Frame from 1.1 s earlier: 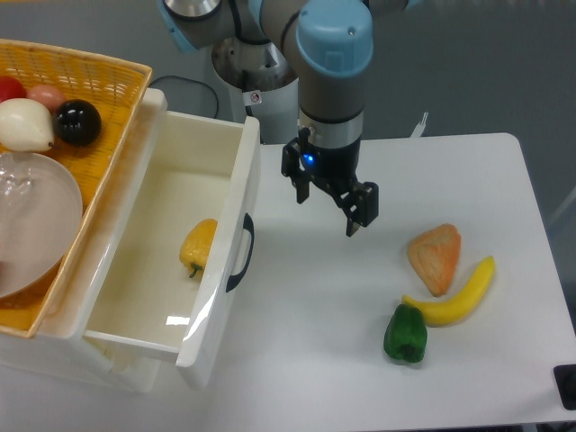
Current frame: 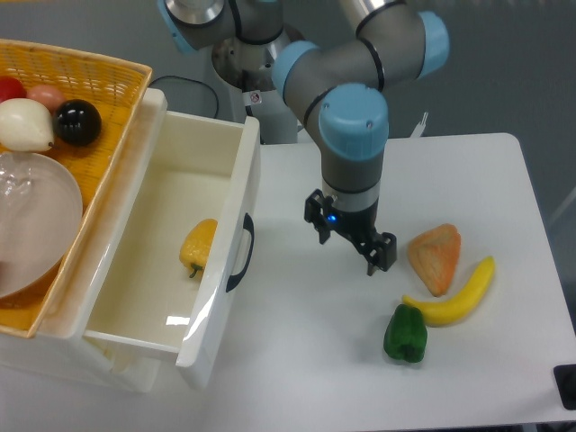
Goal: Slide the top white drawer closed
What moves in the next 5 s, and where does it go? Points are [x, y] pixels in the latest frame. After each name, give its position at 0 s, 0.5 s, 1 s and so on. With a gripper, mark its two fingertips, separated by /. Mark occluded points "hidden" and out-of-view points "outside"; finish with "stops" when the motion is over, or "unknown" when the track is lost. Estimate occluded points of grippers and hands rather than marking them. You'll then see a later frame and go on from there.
white drawer with black handle: [173, 243] [173, 243] [173, 243] [173, 243] [173, 243] [173, 243] [171, 243] [164, 242] [152, 241] [138, 239] [130, 238]
yellow bell pepper: [200, 247] [200, 247] [200, 247] [200, 247] [200, 247] [200, 247] [198, 247] [192, 246] [181, 244] [167, 241] [159, 239]
gripper: [368, 272]/[324, 242] [378, 279]/[327, 262] [356, 287]/[305, 272] [341, 289]/[290, 276] [330, 292]/[280, 277] [327, 291]/[276, 278] [321, 290]/[271, 276] [312, 289]/[262, 273] [302, 286]/[252, 270] [284, 285]/[234, 268] [277, 283]/[226, 266]

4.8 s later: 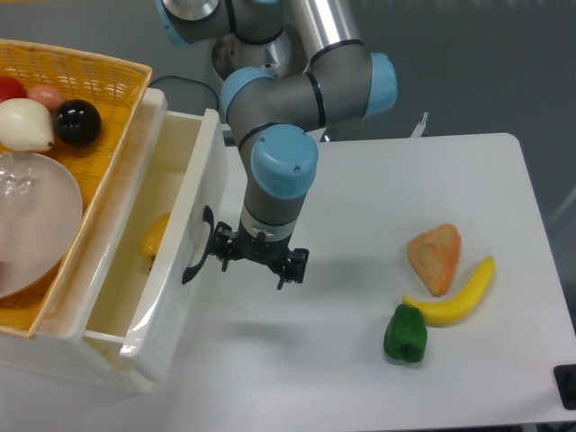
white drawer with black handle: [130, 238] [130, 238] [130, 238] [130, 238] [124, 237] [114, 235] [106, 234] [102, 233] [99, 233] [96, 233] [93, 232]
yellow bell pepper: [159, 239] [159, 239] [159, 239] [159, 239] [154, 239] [144, 237] hidden hidden hidden hidden hidden
gripper: [278, 284]/[227, 267] [283, 284]/[232, 268] [290, 288]/[239, 272] [285, 290]/[236, 274] [270, 291]/[220, 274] [262, 291]/[213, 272] [253, 290]/[204, 271] [248, 290]/[199, 270] [246, 291]/[197, 271] [241, 291]/[193, 270] [237, 291]/[189, 270]

